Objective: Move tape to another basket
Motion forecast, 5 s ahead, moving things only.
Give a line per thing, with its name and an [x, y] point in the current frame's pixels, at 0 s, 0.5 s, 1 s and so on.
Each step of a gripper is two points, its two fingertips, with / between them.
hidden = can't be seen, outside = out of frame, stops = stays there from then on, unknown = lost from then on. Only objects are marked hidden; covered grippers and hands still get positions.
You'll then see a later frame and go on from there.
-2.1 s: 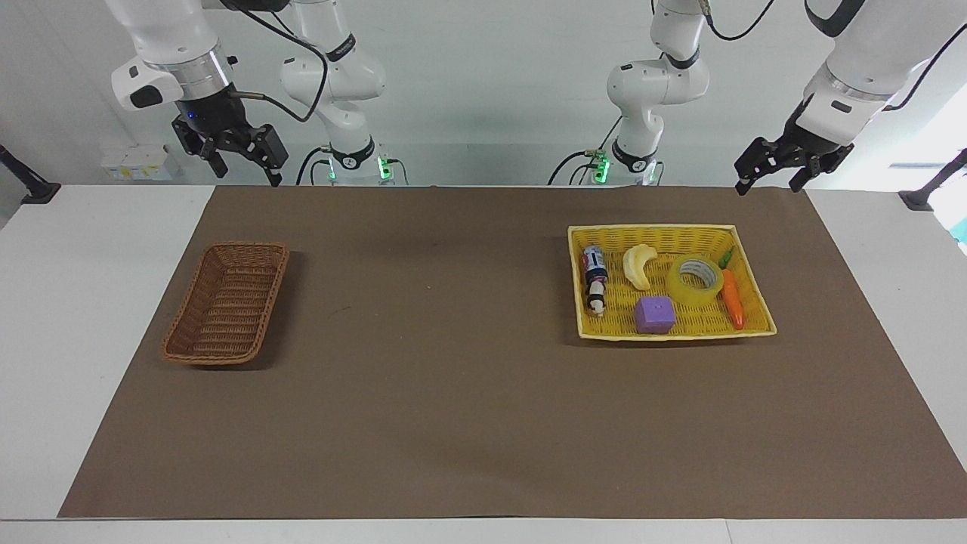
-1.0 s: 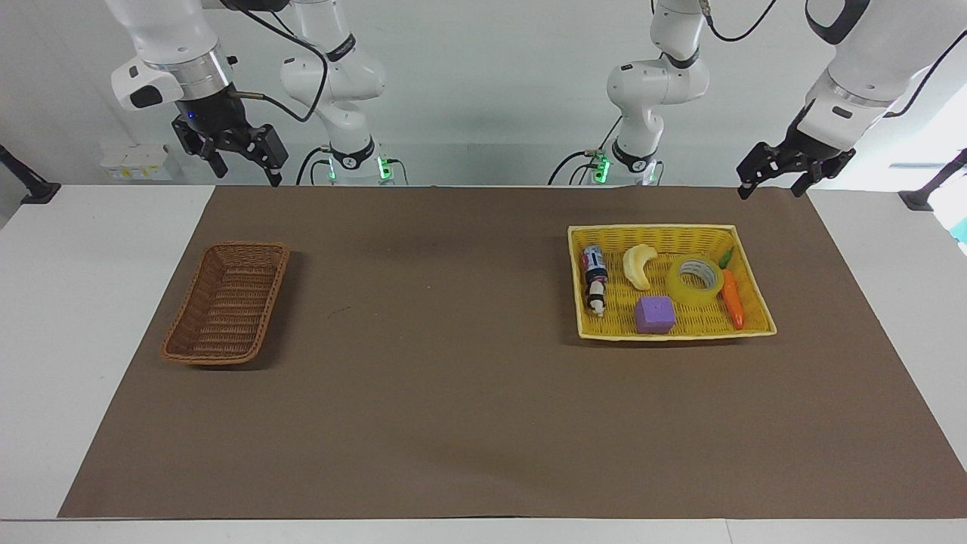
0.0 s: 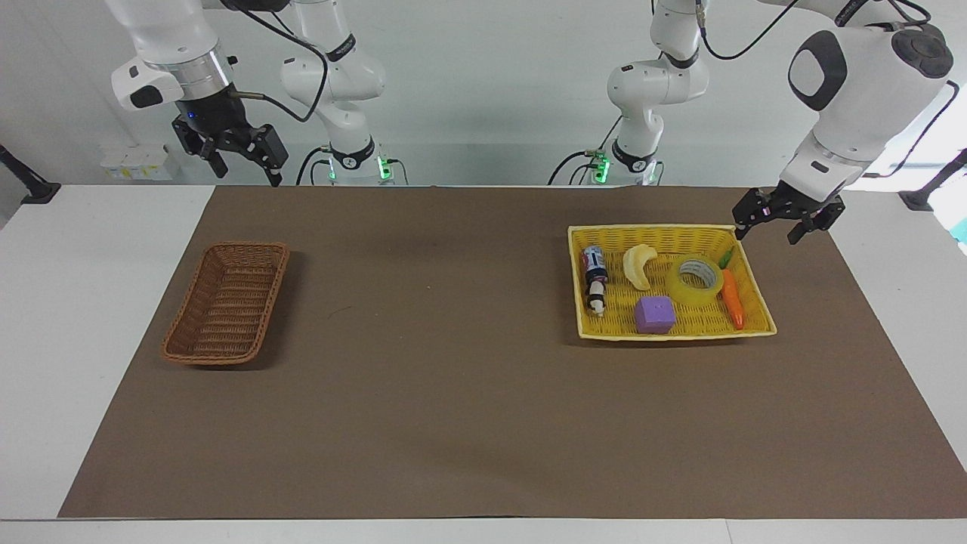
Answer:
yellow tape roll: [694, 280] [694, 280] [694, 280] [693, 279] [692, 275] [693, 266] [629, 268] [554, 254] [483, 229] [447, 214] [435, 212]
robot's left gripper: [741, 237]/[791, 241] [728, 261]/[774, 273] [707, 274]/[747, 291] [702, 283]/[726, 293] [707, 283]/[717, 288] [723, 276]/[734, 281] [658, 279]/[669, 282] [571, 262]/[581, 264] [496, 232]/[508, 234] [456, 214]/[469, 215] [454, 215]/[467, 216]
robot's right gripper: [225, 174]/[275, 182] [225, 174]/[275, 182] [225, 174]/[275, 182] [225, 174]/[275, 182] [225, 174]/[275, 182] [225, 174]/[275, 182] [225, 174]/[275, 182] [225, 174]/[275, 182] [225, 174]/[275, 182] [268, 182]/[318, 182] [339, 196]/[381, 170]

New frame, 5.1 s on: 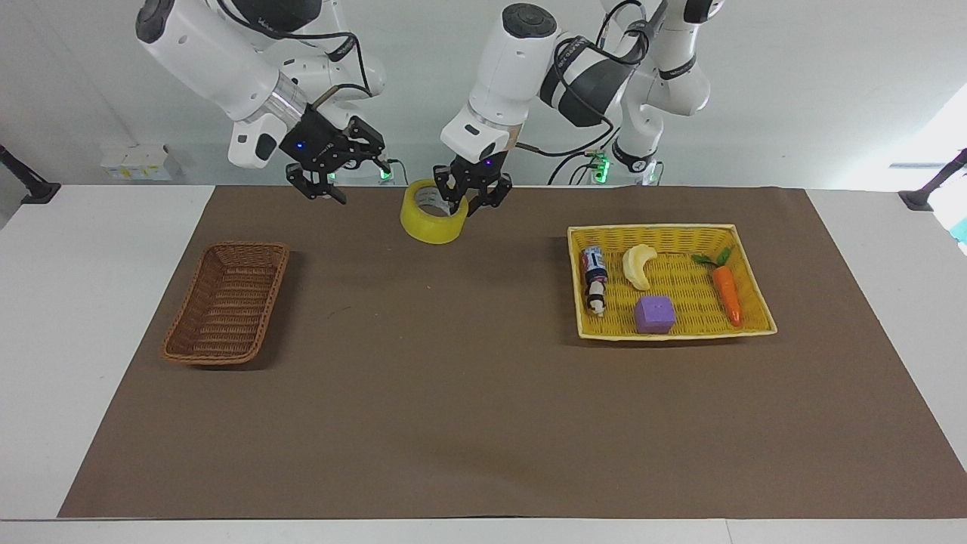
yellow tape roll: [434, 212] [419, 211] [406, 207] [390, 211] [351, 220] [295, 253] [253, 294] [237, 281] [238, 285] [234, 292] [230, 301]
robot's left gripper: [453, 215]/[466, 216] [440, 218]/[452, 220] [424, 211]/[436, 215] [423, 209]/[439, 216] [494, 197]/[537, 210] [563, 232]/[605, 236] [661, 262]/[705, 261] [739, 240]/[789, 240] [754, 216]/[806, 214] stops
robot's right gripper: [345, 199]/[385, 171] [374, 223]/[410, 189] [376, 224]/[404, 199] [391, 218]/[395, 216] [345, 233]/[345, 233] [288, 263]/[288, 263] [248, 303]/[248, 303] [233, 290]/[233, 290] [234, 293]/[234, 293] [224, 300]/[233, 296] [187, 309]/[222, 294]

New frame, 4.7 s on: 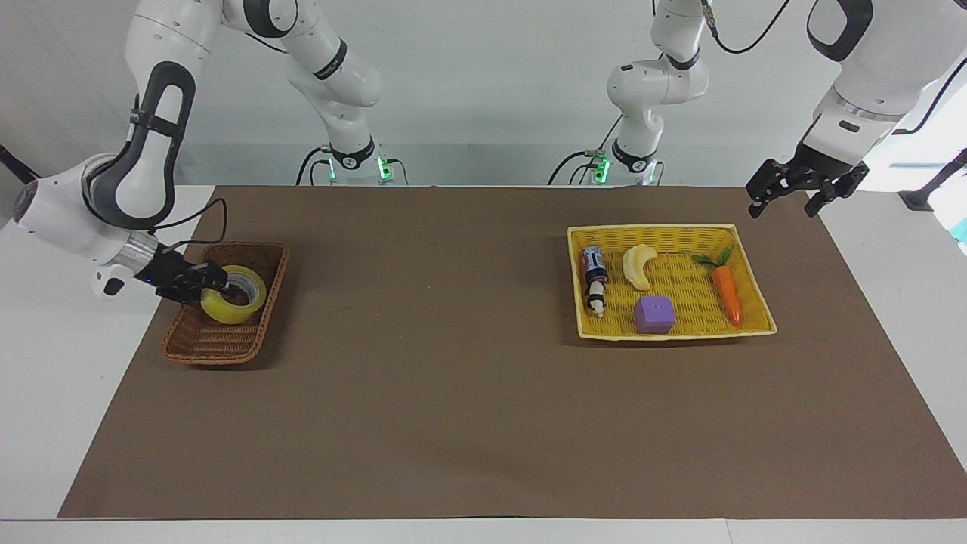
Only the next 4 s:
robot's right gripper: [216, 302]/[234, 295] [180, 312]/[219, 296] [162, 289]/[216, 278] [216, 233]/[270, 232] [216, 169]/[269, 171] [231, 169]/[283, 172] stops

